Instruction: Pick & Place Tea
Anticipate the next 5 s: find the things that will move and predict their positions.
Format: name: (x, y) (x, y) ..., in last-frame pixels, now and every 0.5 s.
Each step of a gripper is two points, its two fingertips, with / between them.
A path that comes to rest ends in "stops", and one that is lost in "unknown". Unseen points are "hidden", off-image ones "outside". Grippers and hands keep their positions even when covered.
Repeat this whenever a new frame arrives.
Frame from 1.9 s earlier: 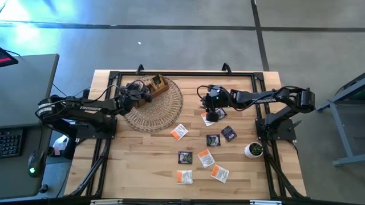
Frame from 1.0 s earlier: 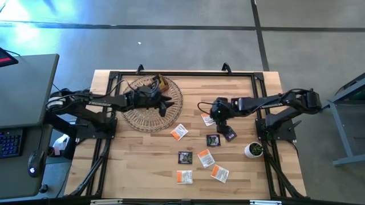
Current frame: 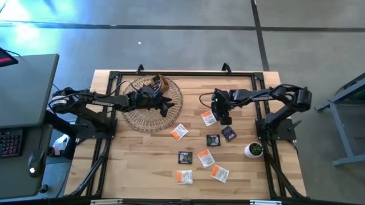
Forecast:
dark tea packet: hidden hidden (214, 120) (215, 121) (215, 121) (215, 121) (213, 120) (208, 117) (201, 114) (198, 115) (198, 115)
orange and white tea packet: (209, 118) (206, 118) (204, 121) (204, 122) (204, 122) (204, 122) (202, 121) (198, 119) (193, 118) (189, 115) (189, 114)
robot's left gripper: (173, 100)/(175, 104) (173, 100)/(175, 104) (173, 100)/(175, 104) (173, 101)/(175, 104) (173, 101)/(175, 104) (173, 101)/(175, 104) (173, 101)/(175, 104) (173, 101)/(175, 104) (175, 101)/(178, 104) (193, 111)/(195, 115) (196, 109)/(198, 114)
robot's right gripper: (218, 114)/(217, 109) (217, 115)/(216, 110) (216, 119)/(216, 119) (212, 116)/(212, 116) (213, 114)/(214, 109) (211, 120)/(211, 114) (212, 119)/(212, 115) (212, 113)/(212, 113) (204, 109)/(204, 109) (199, 111)/(199, 111) (200, 111)/(200, 111)

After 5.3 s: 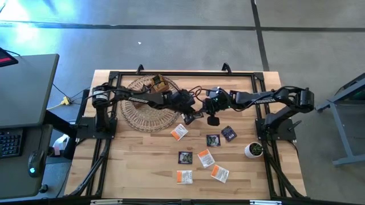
dark tea packet: (197, 114) (198, 115) (196, 113) (193, 109) (189, 105) hidden hidden hidden hidden hidden hidden
robot's left gripper: (195, 111)/(196, 113) (197, 112)/(197, 114) (196, 113)/(196, 116) (196, 113)/(196, 113) (188, 103)/(188, 103) (158, 91)/(158, 91) (148, 89)/(148, 89) (146, 88)/(146, 88) (148, 91)/(148, 91) (149, 81)/(152, 83) (157, 87)/(161, 90)
robot's right gripper: (200, 111)/(200, 111) (200, 111)/(200, 111) (200, 111)/(200, 111) (201, 110)/(200, 110) (205, 109)/(205, 105) (207, 110)/(207, 106) (206, 110)/(206, 106) (205, 111)/(206, 107) (205, 111)/(205, 107) (204, 113)/(204, 109) (202, 114)/(202, 110)

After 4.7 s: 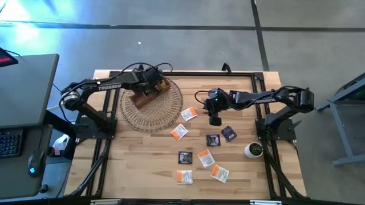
dark tea packet: (213, 140) (213, 140) (213, 140) (213, 140) (214, 140) (211, 134) (206, 126) (204, 126) (202, 125) (198, 124) (192, 127)
robot's left gripper: (148, 78)/(152, 81) (160, 96)/(164, 100) (179, 131)/(181, 136) (179, 137)/(181, 141) (181, 133)/(182, 137) (179, 135)/(180, 140) (179, 135)/(180, 140) (179, 135)/(180, 140) (178, 136)/(180, 140) (181, 129)/(183, 134) (181, 125)/(183, 129)
robot's right gripper: (203, 114)/(203, 109) (202, 117)/(202, 113) (205, 135)/(204, 131) (208, 143)/(206, 139) (207, 142)/(203, 137) (208, 133)/(205, 126) (203, 122)/(202, 115) (205, 127)/(203, 121) (203, 126)/(202, 124) (195, 121)/(194, 121) (189, 125)/(189, 125)

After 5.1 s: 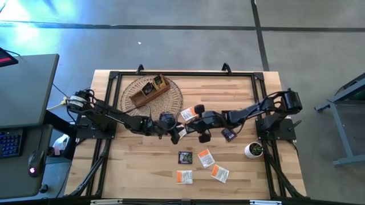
dark tea packet: (190, 128) (187, 129) (184, 126) (177, 118) hidden hidden hidden hidden hidden hidden (147, 91)
robot's left gripper: (182, 125)/(185, 129) (183, 125)/(185, 129) (185, 126)/(185, 126) (178, 118)/(178, 118) (147, 97)/(147, 97) (150, 90)/(150, 90) (148, 87)/(148, 87) (148, 87)/(149, 88) (144, 83)/(148, 84) (166, 94)/(168, 96) (173, 131)/(174, 135)
robot's right gripper: (188, 125)/(188, 125) (185, 127)/(185, 127) (185, 126)/(184, 124) (187, 121)/(187, 115) (194, 120)/(194, 114) (194, 124)/(192, 119) (194, 124)/(192, 119) (193, 124)/(192, 119) (193, 124)/(192, 119) (195, 131)/(193, 125) (205, 138)/(203, 133)

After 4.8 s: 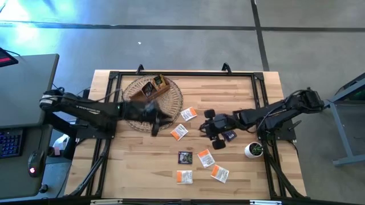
dark tea packet: (185, 158) (185, 158) (185, 158) (185, 158) (185, 158) (185, 158) (186, 159) (188, 159) (191, 154) (195, 147) (196, 144)
robot's left gripper: (173, 118)/(173, 122) (175, 145)/(177, 148) (184, 150)/(184, 154) (189, 140)/(190, 143) (192, 146)/(191, 150) (191, 149)/(189, 156) (192, 149)/(188, 157) (190, 151)/(187, 158) (190, 146)/(190, 146) (197, 134)/(197, 135) (197, 131)/(198, 131)
robot's right gripper: (200, 136)/(199, 131) (198, 148)/(195, 143) (196, 155)/(194, 151) (200, 151)/(198, 146) (203, 150)/(200, 145) (204, 150)/(202, 145) (204, 150)/(202, 145) (204, 150)/(202, 145) (205, 150)/(202, 145) (203, 150)/(200, 145) (207, 137)/(206, 133)

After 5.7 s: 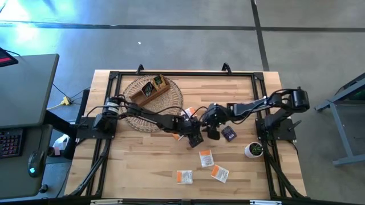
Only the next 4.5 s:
robot's left gripper: (197, 132)/(197, 132) (202, 130)/(202, 130) (204, 129)/(204, 129) (201, 130)/(201, 130) (200, 135)/(201, 136) (202, 135)/(200, 142) (201, 135)/(199, 142) (199, 135)/(199, 136) stops
robot's right gripper: (202, 130)/(202, 126) (204, 130)/(204, 127) (204, 133)/(203, 129) (205, 135)/(204, 131) (205, 134)/(204, 131) (207, 138)/(206, 135) (209, 145)/(208, 142) (208, 144)/(207, 140) (207, 139)/(208, 135) (209, 143)/(209, 140)

